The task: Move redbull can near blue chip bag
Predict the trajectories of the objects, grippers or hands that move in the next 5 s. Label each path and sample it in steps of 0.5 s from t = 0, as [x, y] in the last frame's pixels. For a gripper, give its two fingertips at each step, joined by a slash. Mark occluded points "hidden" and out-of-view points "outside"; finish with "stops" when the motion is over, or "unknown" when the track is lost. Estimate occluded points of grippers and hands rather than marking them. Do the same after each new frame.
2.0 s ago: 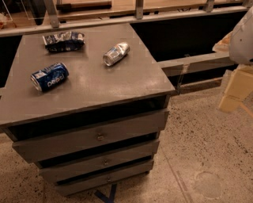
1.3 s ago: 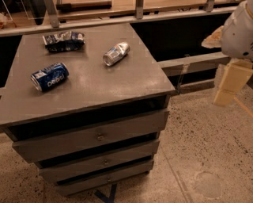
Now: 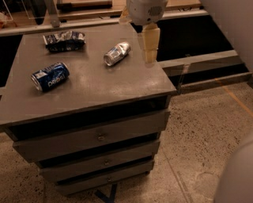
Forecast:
robot gripper with yellow fingers: [150, 65]/[120, 23] [139, 52]/[109, 12] [135, 48]/[106, 9] [144, 49]/[117, 9] [151, 52]/[122, 13] [148, 52]/[117, 19] [147, 54]/[113, 27] [144, 57]/[110, 34] [141, 60]/[106, 39] [136, 63]/[105, 45] [130, 67]/[108, 52]

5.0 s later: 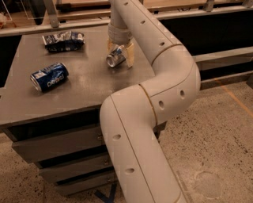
silver Red Bull can: [119, 56] [123, 54] [125, 45] [127, 34] [123, 24] [115, 22] [107, 29] [103, 34] [102, 38] [98, 40] [94, 42]
robot gripper with yellow fingers: [130, 67]/[108, 52] [126, 62]/[113, 52] [127, 55]/[114, 44] [127, 45]/[114, 33] [124, 36]/[110, 23] [117, 34]/[104, 21] [109, 41]/[97, 29] [105, 46]/[93, 33] [104, 49]/[92, 37] [100, 51]/[87, 38] [96, 53]/[83, 40]

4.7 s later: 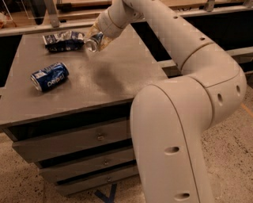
silver Red Bull can: [97, 40] [93, 43] [91, 44] [91, 46] [91, 48] [91, 49] stops
robot gripper with yellow fingers: [99, 51]/[86, 39] [94, 53]/[82, 40] [93, 55]/[81, 42] [93, 56]/[81, 43] [93, 58]/[81, 45] [92, 59]/[80, 47] [91, 59]/[79, 47] [90, 59]/[77, 44] [91, 58]/[74, 39] [92, 58]/[71, 33] [92, 58]/[70, 31]

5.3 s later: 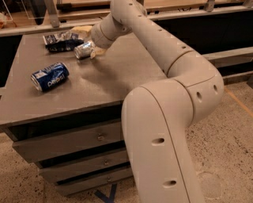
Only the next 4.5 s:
robot gripper with yellow fingers: [92, 58]/[70, 31] [92, 58]/[70, 31] [92, 58]/[70, 31] [92, 58]/[70, 31] [92, 58]/[70, 31] [93, 57]/[67, 28] [96, 55]/[59, 18] [92, 32]/[45, 0] [106, 17]/[60, 0] [121, 9]/[77, 0]

